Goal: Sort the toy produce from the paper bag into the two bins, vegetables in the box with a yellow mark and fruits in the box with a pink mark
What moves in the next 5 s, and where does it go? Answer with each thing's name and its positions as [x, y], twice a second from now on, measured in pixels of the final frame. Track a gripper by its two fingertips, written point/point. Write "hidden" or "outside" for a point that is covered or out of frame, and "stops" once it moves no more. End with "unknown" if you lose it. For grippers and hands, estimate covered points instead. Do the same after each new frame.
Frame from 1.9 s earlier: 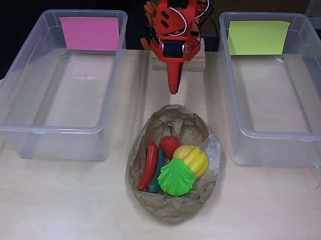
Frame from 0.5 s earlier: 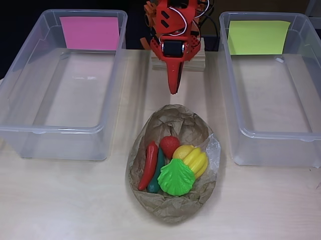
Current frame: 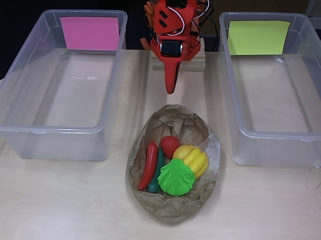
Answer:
green toy lettuce leaf: [177, 178] [177, 178] [177, 178] [177, 178] [177, 178] [175, 175] [175, 172] [187, 140] [246, 66] [272, 47] [273, 54]
gripper: [171, 93]/[171, 93] [159, 91]/[159, 91] [165, 84]/[165, 84] [163, 128]/[163, 130] [173, 144]/[175, 176] [172, 159]/[173, 185] [172, 168]/[172, 168] [181, 138]/[181, 138] [243, 66]/[243, 66] [281, 39]/[281, 39] [277, 55]/[276, 55]

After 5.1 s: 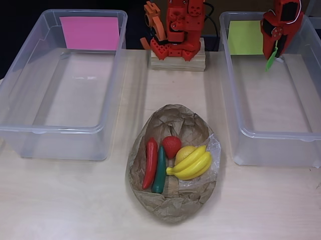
green toy lettuce leaf: [272, 56] [261, 71] stops
yellow toy banana bunch: [191, 164] [191, 164] [191, 164] [191, 164] [191, 164] [188, 169] [186, 175] [184, 178] [180, 181] [166, 148] [153, 115]
dark green toy chili pepper: [160, 170] [160, 170] [160, 170] [160, 170] [160, 170] [158, 171] [156, 171] [154, 170] [153, 172] [157, 173] [161, 175]
red toy strawberry: [172, 146] [172, 146] [172, 146] [172, 146] [172, 146] [170, 145] [169, 144] [169, 145] [168, 145] [168, 143] [168, 141]
yellow toy lemon: [187, 157] [187, 157] [187, 157] [187, 157] [187, 157] [181, 157] [176, 157] [173, 158] [171, 160] [170, 158] [169, 156]
gripper: [277, 56]/[274, 57] [276, 51]/[263, 57] [310, 64]/[305, 76] [253, 89]/[258, 92] [182, 115]/[183, 124] [192, 142]/[196, 159] [189, 157]/[192, 171] [186, 163]/[188, 175] [183, 166]/[183, 191] [183, 169]/[183, 184] [192, 140]/[192, 153]

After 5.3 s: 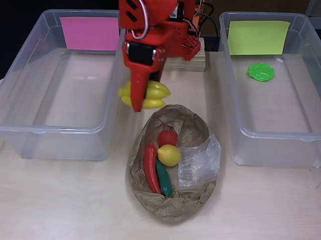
yellow toy banana bunch: [144, 95] [70, 57] [59, 81] [68, 79] stops
red toy chili pepper: [151, 168] [151, 168] [151, 168] [151, 168] [151, 168] [152, 171] [154, 173] [158, 173] [159, 171] [183, 152] [210, 100]
dark green toy chili pepper: [163, 176] [163, 176] [163, 176] [163, 176] [163, 176] [165, 177] [168, 178] [169, 178] [169, 178] [173, 174] [176, 171]
yellow toy lemon: [169, 155] [169, 155] [169, 155] [169, 155] [169, 155] [169, 155] [170, 154] [175, 153] [183, 149] stops
gripper: [153, 101]/[145, 111] [81, 65]/[65, 65] [82, 79]/[55, 77] [73, 74]/[40, 71] [161, 130]/[149, 132] [176, 164]/[170, 164] [169, 172]/[144, 173] [170, 172]/[155, 173] [171, 170]/[168, 171] [184, 155]/[182, 156] [205, 99]/[203, 99]

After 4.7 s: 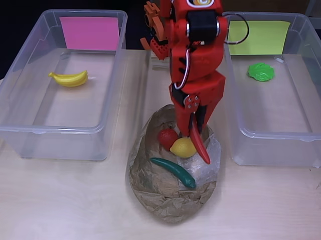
red toy chili pepper: [198, 140] [218, 74] [233, 78] [249, 82] [258, 85] [256, 84] [255, 83] [255, 83] [249, 79] stops
gripper: [195, 137]/[193, 138] [219, 77]/[216, 78] [255, 54]/[252, 54] [267, 73]/[261, 73] [260, 74]/[239, 76] [290, 87]/[283, 90] [274, 83]/[273, 84] [275, 87]/[275, 87] [260, 82]/[260, 82] [257, 75]/[257, 75] [276, 82]/[276, 82]

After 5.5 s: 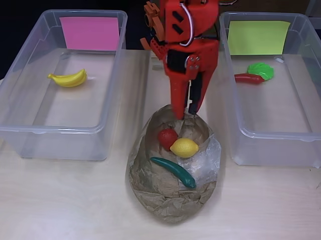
red toy strawberry: [168, 139] [168, 139] [168, 142] [174, 143] [135, 105] [97, 67] [71, 46] [65, 50] stops
yellow toy lemon: [184, 148] [184, 148] [185, 148] [189, 154] [188, 155] stops
gripper: [194, 115]/[188, 117] [182, 129]/[158, 138] [180, 135]/[160, 142] [180, 139]/[170, 143] [182, 115]/[171, 120] [107, 69]/[93, 67] [84, 46]/[75, 39] [94, 40]/[81, 27] [127, 69]/[101, 68] [178, 111]/[155, 118] [201, 145]/[177, 142]

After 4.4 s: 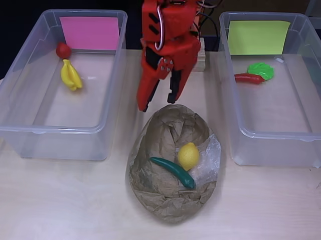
yellow toy lemon: [188, 157] [188, 157] [185, 157] [183, 146] [156, 114] [92, 54] [83, 39] [90, 36] [92, 58] [98, 62] [102, 68]
gripper: [172, 102]/[150, 109] [199, 141]/[175, 139] [204, 163]/[177, 159] [196, 151]/[181, 150] [174, 125]/[157, 128] [94, 57]/[80, 52] [94, 43]/[82, 35] [101, 44]/[87, 35] [103, 42]/[82, 29] [93, 33]/[67, 21] [103, 49]/[63, 43]

